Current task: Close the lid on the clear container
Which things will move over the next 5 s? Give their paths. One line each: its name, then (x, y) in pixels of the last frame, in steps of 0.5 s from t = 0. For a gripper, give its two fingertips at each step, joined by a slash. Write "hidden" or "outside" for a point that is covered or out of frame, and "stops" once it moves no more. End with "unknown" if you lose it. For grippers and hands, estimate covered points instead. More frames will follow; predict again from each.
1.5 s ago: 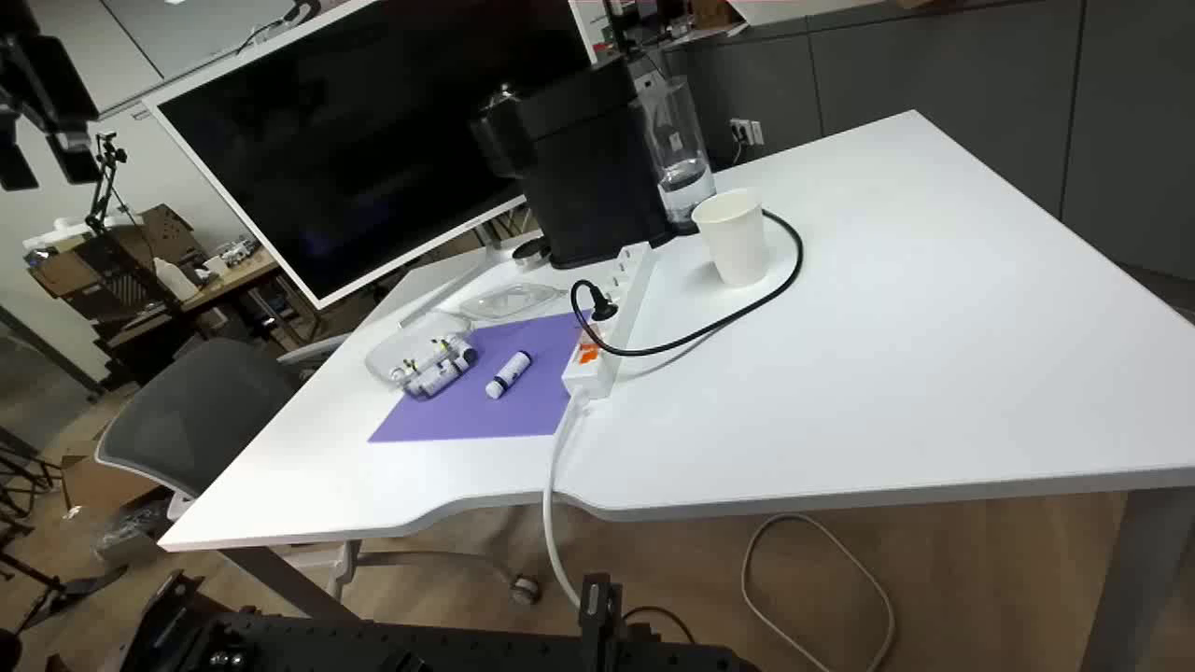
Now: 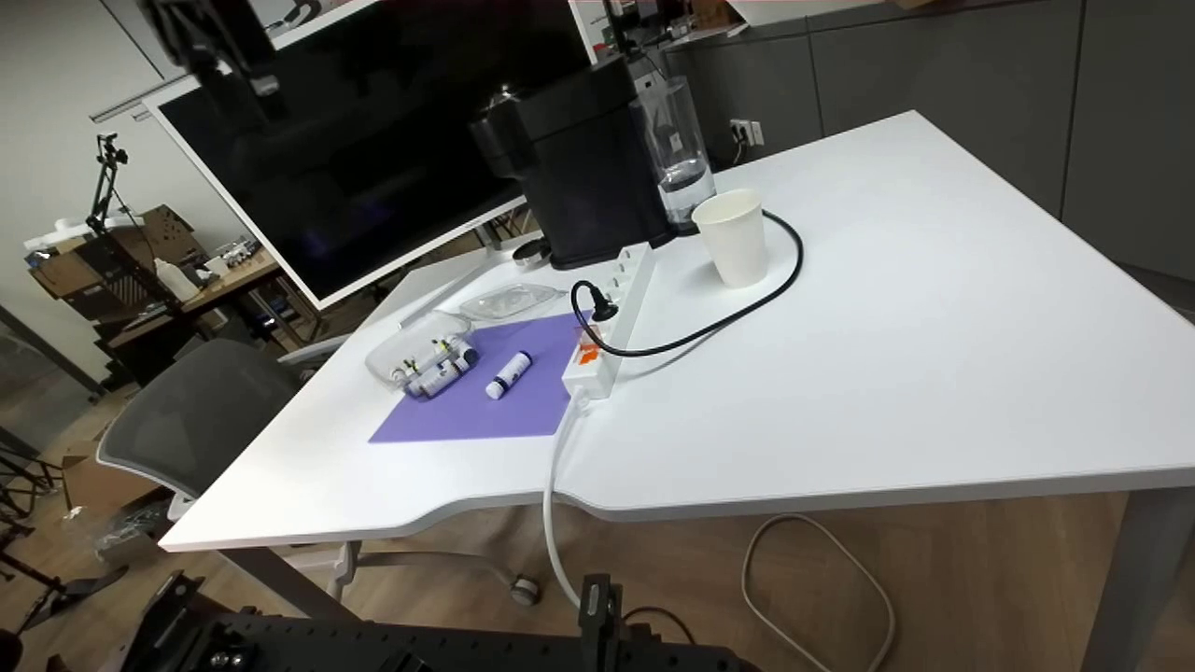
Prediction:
black robot gripper: (233, 127)/(276, 116) (339, 141)/(381, 152) (370, 153)/(410, 171) (405, 183)/(439, 207) (479, 237)/(500, 265) (496, 258)/(510, 288) (504, 274)/(512, 305) (513, 290)/(515, 322) (531, 299)/(529, 330) (532, 298)/(529, 327) (520, 290)/(519, 317)

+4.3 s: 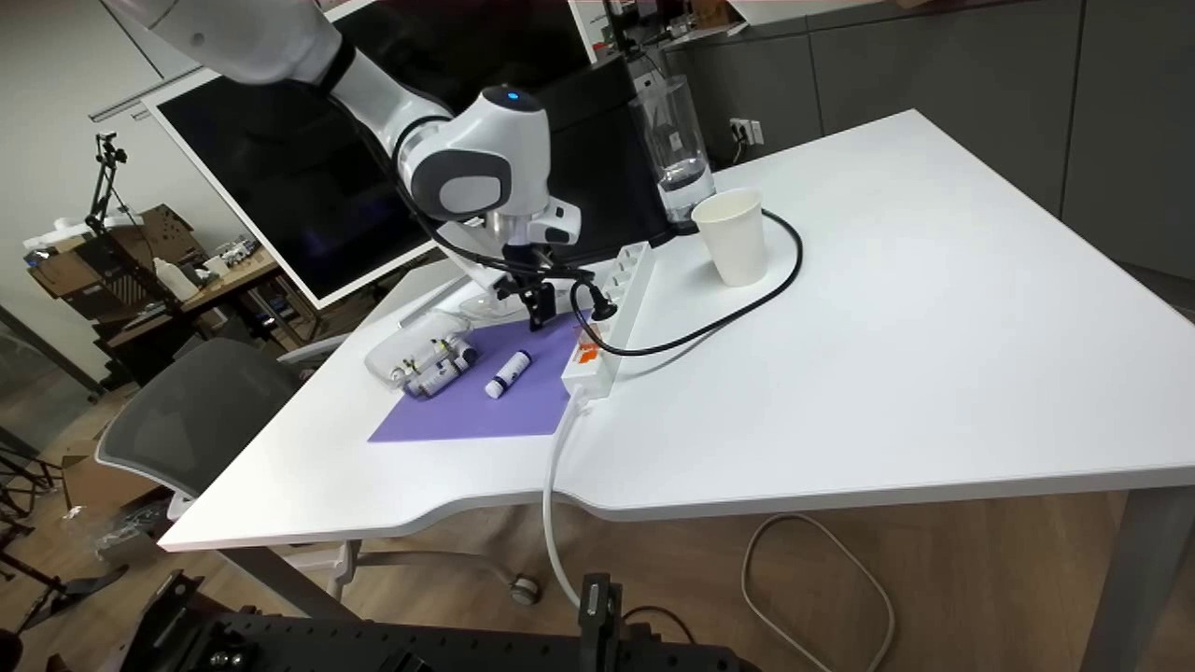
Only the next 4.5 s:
clear plastic lid: (508, 301) (503, 301) (491, 295) (479, 290) (463, 286) (436, 286) (424, 282) (405, 292) (413, 331) (416, 338)
black robot gripper: (538, 301)/(534, 330) (526, 295)/(524, 323) (514, 284)/(514, 309) (502, 273)/(504, 293) (482, 266)/(487, 281) (443, 267)/(452, 280) (426, 264)/(438, 277) (393, 281)/(427, 295) (346, 330)/(414, 329) (341, 335)/(410, 327)

